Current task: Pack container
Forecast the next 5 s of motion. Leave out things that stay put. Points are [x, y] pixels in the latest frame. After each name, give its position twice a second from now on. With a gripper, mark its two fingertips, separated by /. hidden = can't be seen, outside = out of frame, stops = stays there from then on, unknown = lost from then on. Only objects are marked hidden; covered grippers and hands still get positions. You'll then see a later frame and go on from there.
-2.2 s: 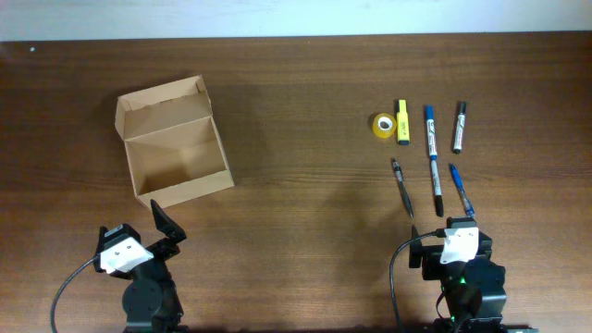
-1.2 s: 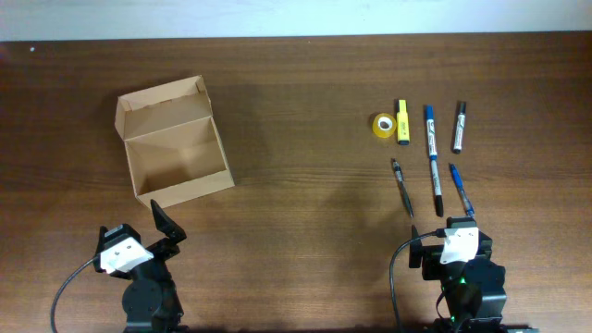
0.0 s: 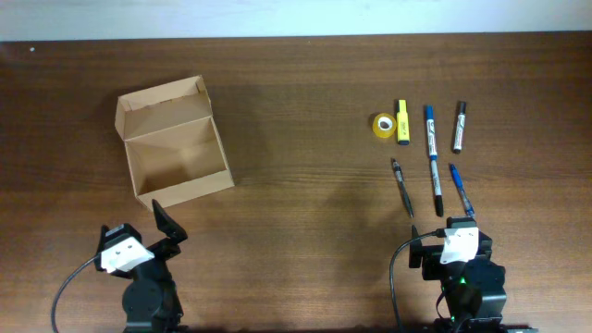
open cardboard box: [174, 144] [174, 144] [174, 144] [174, 144] [174, 144] [173, 144] [203, 116] [255, 83] [307, 110] [307, 121] [297, 121]
robot's left gripper: [111, 226]/[157, 201] [164, 211]/[207, 204] [153, 131]/[202, 121] [194, 109]/[238, 96] [213, 148]/[244, 132] [222, 157]/[233, 152] [242, 139]/[242, 139] [324, 111]/[324, 111] [356, 152]/[356, 152] [355, 154]/[355, 154] [339, 145]/[339, 145]

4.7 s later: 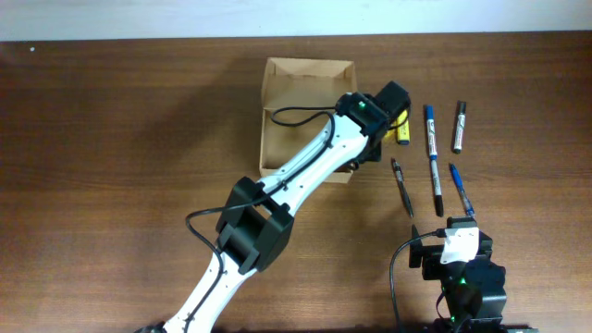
open cardboard box: [307, 120] [290, 122] stops
robot's left gripper: [350, 152]/[351, 152] [330, 144]/[345, 143] [323, 143]/[352, 141] [304, 90]/[341, 90] [202, 40]/[252, 33] [58, 110]/[113, 91] [91, 145]/[145, 127] [123, 189]/[172, 176] stops
robot's right gripper: [416, 227]/[464, 223] [416, 227]/[464, 223] [416, 227]/[464, 223] [416, 227]/[464, 223] [416, 227]/[464, 223] [405, 225]/[451, 220] [418, 184]/[469, 181] [395, 111]/[440, 113] [368, 110]/[405, 105] [361, 118]/[393, 113] [357, 120]/[386, 116]

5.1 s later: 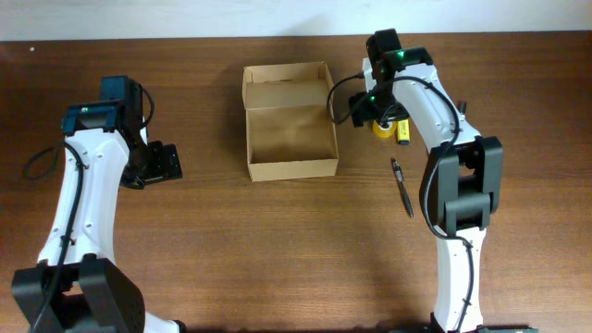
yellow tape roll: [384, 125] [384, 125] [386, 126] [389, 128] [389, 128] [403, 88] hidden hidden [255, 159] [271, 152] [288, 143]
robot's right gripper: [356, 123]/[385, 118] [356, 127]/[379, 124] [363, 129]/[389, 127] [369, 127]/[384, 127] [380, 126]/[381, 126] [400, 87]/[400, 87] [371, 71]/[371, 71] [285, 115]/[285, 115] [282, 131]/[282, 131] [344, 102]/[344, 102] [429, 111]/[439, 110]

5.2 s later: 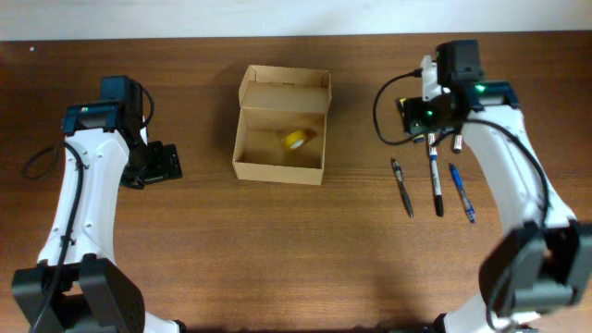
yellow tape roll: [295, 140] [301, 136] [306, 133] stops
yellow highlighter: [411, 121] [411, 121] [411, 121] [410, 121] [408, 121] [407, 121] [401, 125] [402, 68] [316, 80] [294, 105] [271, 130]
robot's right gripper: [404, 119]/[433, 116] [404, 127]/[435, 125] [406, 135]/[436, 134] [407, 103]/[438, 102] [394, 123]/[420, 121] [393, 128]/[413, 126] [401, 130]/[403, 130] [400, 75]/[402, 74] [322, 91]/[324, 89] [277, 125]/[278, 123] [279, 133]/[280, 131]

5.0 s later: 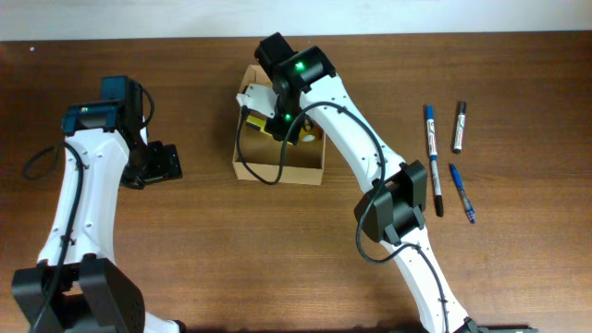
yellow highlighter: [271, 130] [277, 145] [282, 153] stops
white marker with blue cap: [431, 132] [431, 132] [431, 132] hidden [431, 132] [431, 132] [431, 132] [431, 128] [412, 100] [332, 66] [292, 109]
robot's right gripper: [279, 133]/[280, 131] [283, 149]/[285, 144] [287, 138]/[297, 120] [427, 34]/[457, 22] [451, 117]/[473, 118] [431, 132]/[452, 134] [421, 136]/[438, 137] [430, 139]/[431, 139] [425, 86]/[426, 86] [320, 76]/[320, 76] [283, 129]/[283, 129]

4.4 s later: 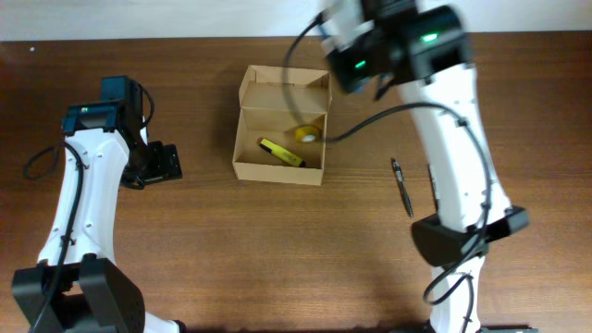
white marker with blue cap: [340, 57] [300, 101] [269, 138] [275, 147] [286, 144] [290, 143] stops
robot's right gripper: [339, 63]/[339, 63] [286, 122]/[286, 122] [274, 137]/[274, 137] [279, 147]/[279, 147] [288, 145]/[288, 143] [292, 147]/[303, 124] [359, 59]/[389, 39] [453, 99]/[481, 99] [438, 127]/[463, 128] [448, 136]/[466, 138] [456, 140]/[456, 140]

